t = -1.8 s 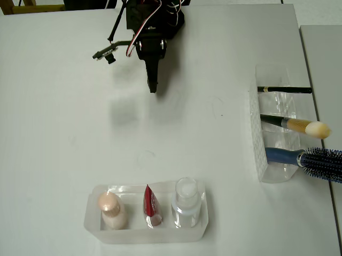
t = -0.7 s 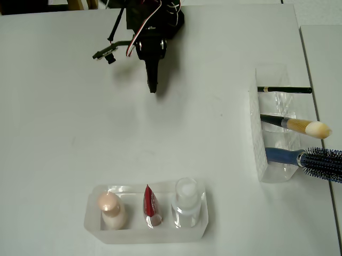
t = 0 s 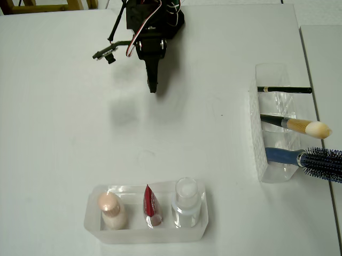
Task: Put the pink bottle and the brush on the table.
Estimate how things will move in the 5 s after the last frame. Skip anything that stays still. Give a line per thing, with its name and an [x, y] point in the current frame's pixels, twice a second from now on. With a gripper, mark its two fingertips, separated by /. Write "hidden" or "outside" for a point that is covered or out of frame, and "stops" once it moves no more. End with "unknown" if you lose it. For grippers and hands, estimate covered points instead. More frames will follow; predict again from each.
gripper: [152, 92]/[152, 92] [152, 92]/[152, 92] [152, 92]/[152, 92] [152, 92]/[152, 92] [152, 92]/[152, 92] [151, 90]/[151, 90] [145, 85]/[145, 85] [143, 81]/[143, 81] [135, 90]/[135, 90] [127, 104]/[127, 104] [123, 131]/[123, 131]

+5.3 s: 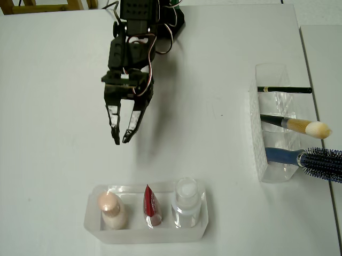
gripper: [121, 145]/[121, 145] [105, 159]/[105, 159] [101, 171]/[115, 173] [94, 186]/[122, 191] [93, 199]/[130, 206] [92, 209]/[137, 217] [90, 218]/[127, 225] [90, 223]/[122, 229] [91, 224]/[112, 228] [94, 225]/[110, 228] [94, 224]/[104, 226]

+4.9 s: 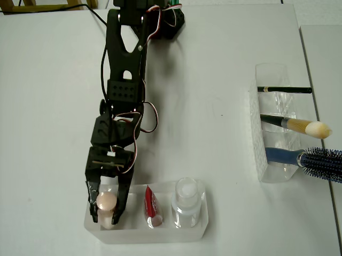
pink nail polish bottle: [107, 211] [107, 207] [110, 195] [107, 170] [108, 140] [99, 108] [70, 83] [47, 61] [34, 45] [29, 47] [36, 58]
gripper: [94, 224]/[104, 226] [91, 221]/[101, 223] [90, 208]/[101, 210] [91, 183]/[102, 184] [97, 147]/[107, 149] [83, 116]/[93, 119] [57, 91]/[65, 95] [27, 65]/[33, 71] [13, 42]/[17, 49] [5, 38]/[8, 44] [12, 51]/[14, 56]

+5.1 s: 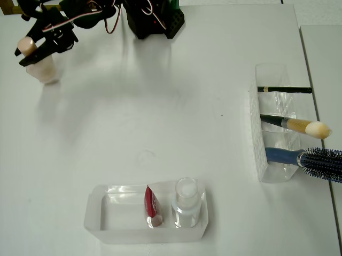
pink nail polish bottle: [38, 61] [42, 65] [33, 65] [36, 68] stops
gripper: [13, 53]/[16, 59] [16, 59]/[19, 64] [6, 56]/[8, 62] [12, 59]/[15, 65] [15, 60]/[18, 66] [15, 60]/[23, 77] [19, 57]/[35, 88] [22, 53]/[43, 92] [18, 49]/[43, 92] [7, 40]/[35, 84] [6, 35]/[33, 71]

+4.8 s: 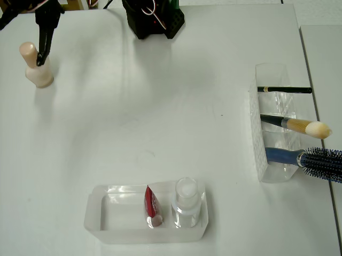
gripper: [0, 30]/[26, 71] [21, 49]/[56, 81] [78, 85]/[128, 101] [149, 107]/[200, 104] [215, 122]/[254, 106] [260, 134]/[289, 116] [290, 141]/[313, 123] [293, 148]/[309, 135] [298, 149]/[310, 138] [298, 148]/[304, 143] [297, 146]/[302, 142]

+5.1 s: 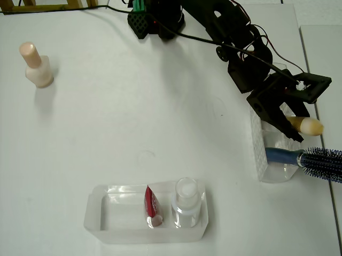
makeup brush with blond bristles: [295, 124] [289, 118] [289, 103] [284, 79] [262, 55] [176, 66] [121, 62] [91, 66] [61, 71] [61, 73] [61, 78]
gripper: [297, 146]/[302, 142] [297, 138]/[300, 136] [301, 121]/[304, 119] [307, 91]/[309, 89] [266, 73]/[269, 71] [170, 91]/[174, 90] [117, 84]/[121, 84] [74, 76]/[77, 76] [51, 90]/[54, 90] [54, 89]/[56, 90] [57, 95]/[60, 96]

